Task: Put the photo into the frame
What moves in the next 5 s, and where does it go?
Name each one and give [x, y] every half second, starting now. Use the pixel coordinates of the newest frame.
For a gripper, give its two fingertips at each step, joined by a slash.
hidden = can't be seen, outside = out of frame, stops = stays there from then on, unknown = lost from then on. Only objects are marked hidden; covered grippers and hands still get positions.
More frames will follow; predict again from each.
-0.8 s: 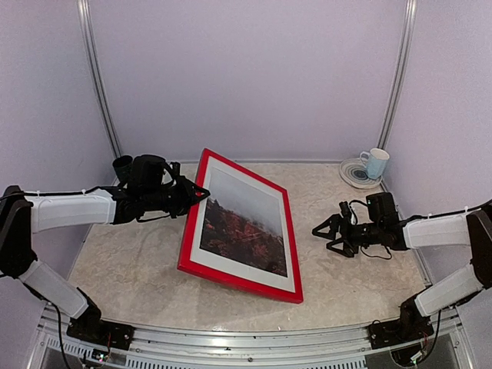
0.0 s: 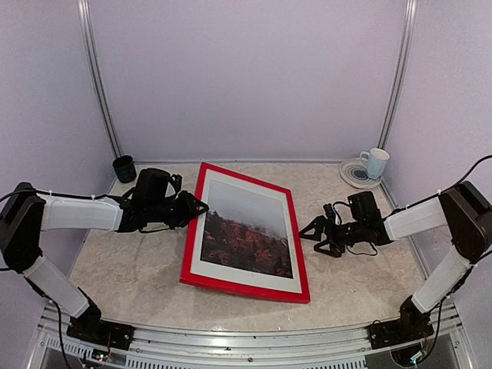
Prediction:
red picture frame with photo: [249, 224] [249, 226] [249, 228] [249, 233] [251, 234] [256, 226] stops
robot's left gripper: [201, 212]/[207, 207] [200, 217]/[210, 210] [199, 223]/[213, 213] [201, 233]/[218, 224] [204, 236]/[221, 227] [210, 226]/[227, 217] [212, 224]/[230, 214] [212, 224]/[230, 214] [206, 224]/[227, 214] [200, 224]/[224, 214] [186, 210]/[211, 200]
robot's right gripper: [299, 235]/[314, 248] [296, 232]/[311, 245] [295, 231]/[309, 244] [290, 232]/[305, 244] [290, 230]/[306, 242] [290, 224]/[308, 235] [291, 220]/[310, 231] [291, 221]/[310, 231] [292, 220]/[310, 231] [293, 221]/[311, 231] [305, 216]/[325, 223]

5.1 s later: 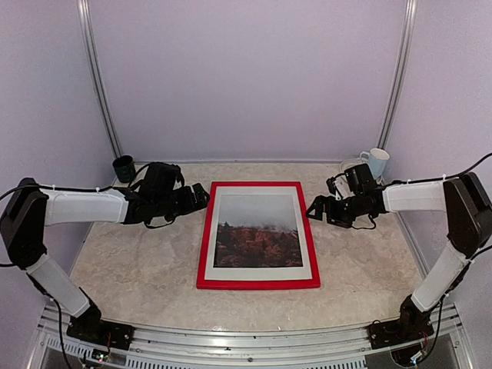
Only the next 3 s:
robot's left gripper: [184, 207]/[209, 197] [156, 186]/[182, 176] [122, 190]/[150, 187] [88, 194]/[114, 187] [95, 199]/[119, 191] stops
robot's right gripper: [307, 214]/[328, 221] [329, 199]/[353, 199] [354, 197]/[381, 193] [368, 205]/[396, 204] [364, 206]/[390, 203] [372, 200]/[399, 197] [374, 198]/[402, 195]

